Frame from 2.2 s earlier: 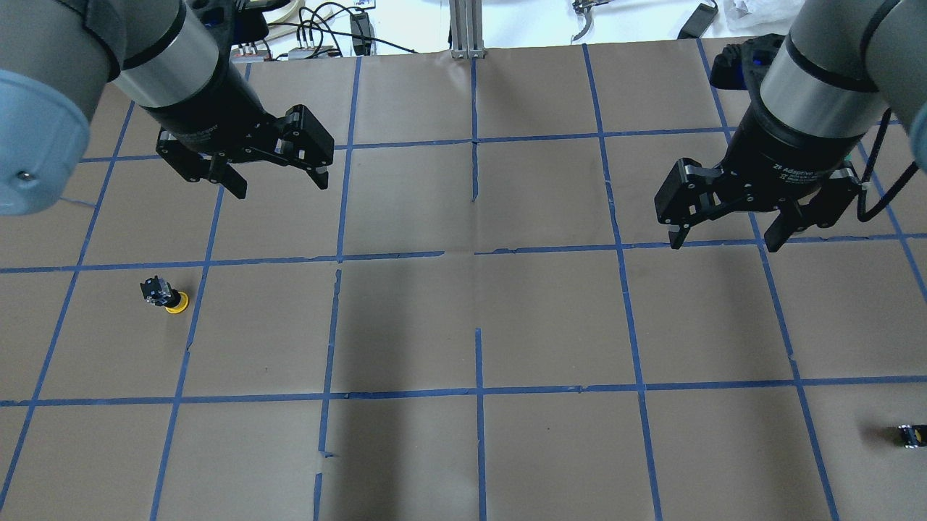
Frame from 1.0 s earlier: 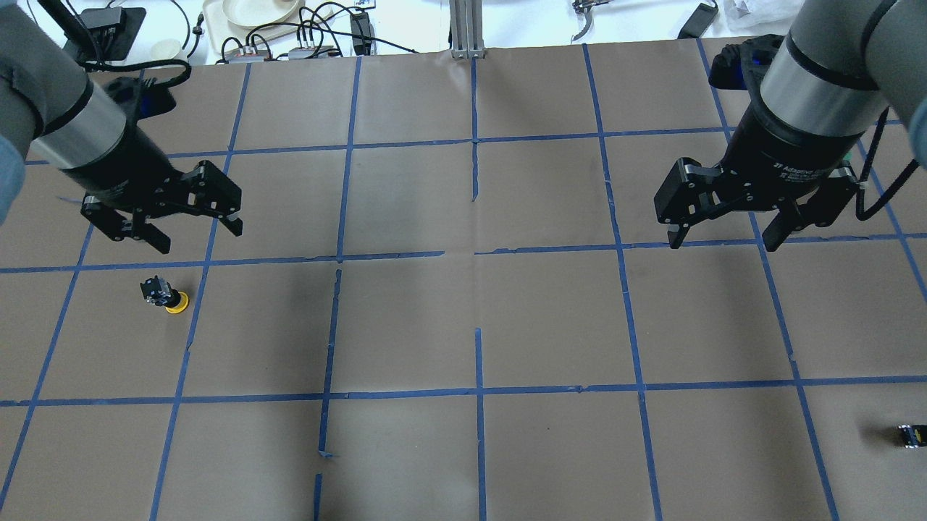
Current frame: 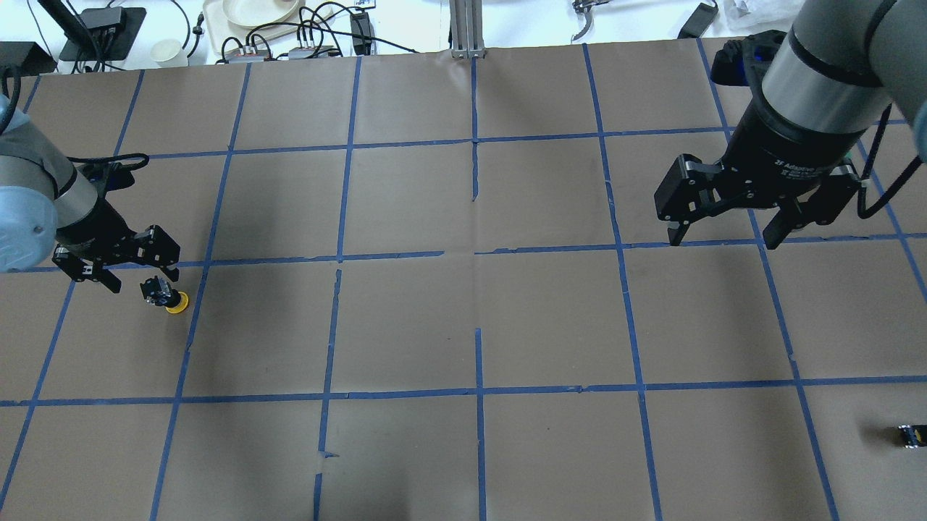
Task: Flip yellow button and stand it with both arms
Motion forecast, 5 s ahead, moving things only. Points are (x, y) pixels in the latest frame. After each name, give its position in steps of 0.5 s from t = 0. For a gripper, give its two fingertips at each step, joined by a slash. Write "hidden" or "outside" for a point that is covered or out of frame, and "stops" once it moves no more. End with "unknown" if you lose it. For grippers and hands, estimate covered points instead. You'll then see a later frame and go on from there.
yellow push button: (164, 295) (164, 295) (164, 291) (187, 277) (277, 237) (365, 182) (430, 136) (470, 118) (508, 102) (529, 95) (529, 96)
robot's left gripper: (121, 288)/(175, 277) (126, 295)/(174, 286) (143, 299)/(169, 293) (160, 281)/(179, 277) (251, 249)/(263, 241) (352, 200)/(356, 187) (420, 158)/(418, 141) (484, 127)/(477, 111) (516, 128)/(507, 112) stops
robot's right gripper: (677, 239)/(765, 243) (678, 245)/(766, 249) (674, 250)/(761, 253) (673, 259)/(758, 262) (666, 254)/(751, 262) (596, 191)/(665, 232) (565, 91)/(610, 161) (556, 48)/(590, 128) (534, 30)/(564, 112) (535, 32)/(564, 115) (537, 56)/(565, 129)

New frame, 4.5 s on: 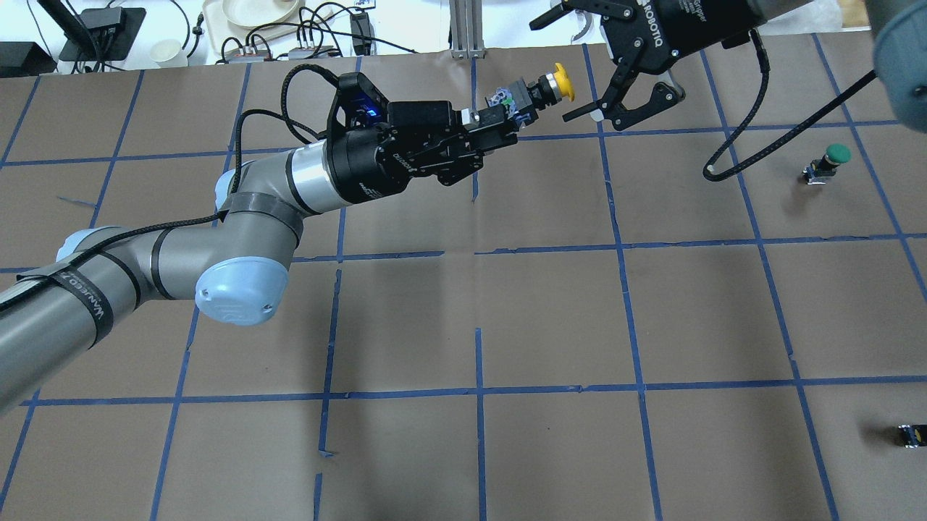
yellow push button: (529, 95) (530, 96) (530, 98) (531, 97) (556, 95) (631, 136) (731, 188) (817, 224) (867, 256) (873, 266) (874, 273)
robot's left gripper: (517, 130)/(509, 115) (517, 132)/(509, 116) (517, 132)/(509, 116) (518, 136)/(505, 111) (515, 144)/(496, 93) (499, 124)/(521, 71) (416, 119)/(466, 78) (305, 154)/(369, 135) (257, 168)/(327, 158) (240, 167)/(312, 157) (235, 166)/(306, 156)
robot's right gripper: (535, 33)/(565, 116) (537, 57)/(565, 130) (536, 75)/(553, 119) (537, 75)/(551, 113) (550, 68)/(564, 106) (628, 113)/(651, 140) (725, 181)/(756, 188) (811, 211)/(839, 207) (872, 256)/(894, 247) (881, 269)/(901, 258) (876, 272)/(895, 261)

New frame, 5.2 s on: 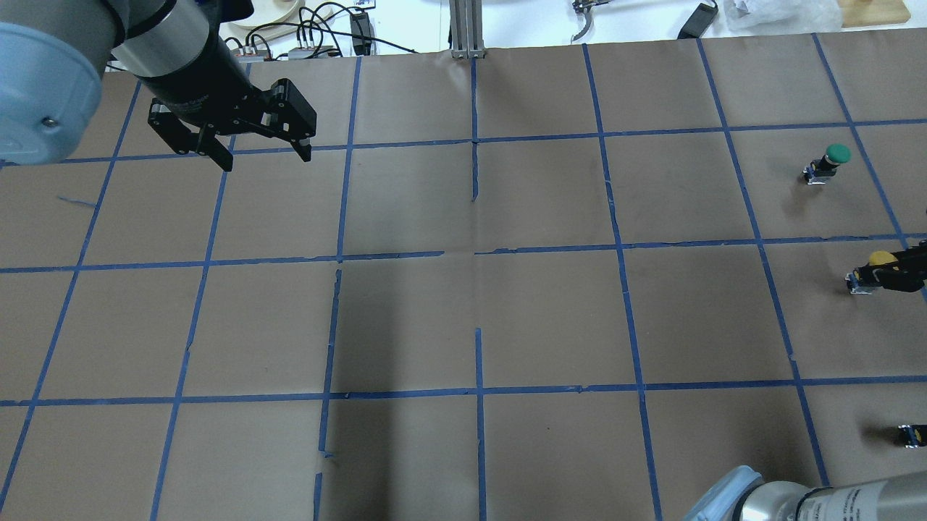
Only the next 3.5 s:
robot's right gripper: (870, 274)/(888, 262) (865, 278)/(882, 267) (864, 283)/(901, 260) (884, 273)/outside (861, 220)/outside (725, 190)/(811, 210) (645, 230)/(729, 247) (664, 226)/(749, 239)

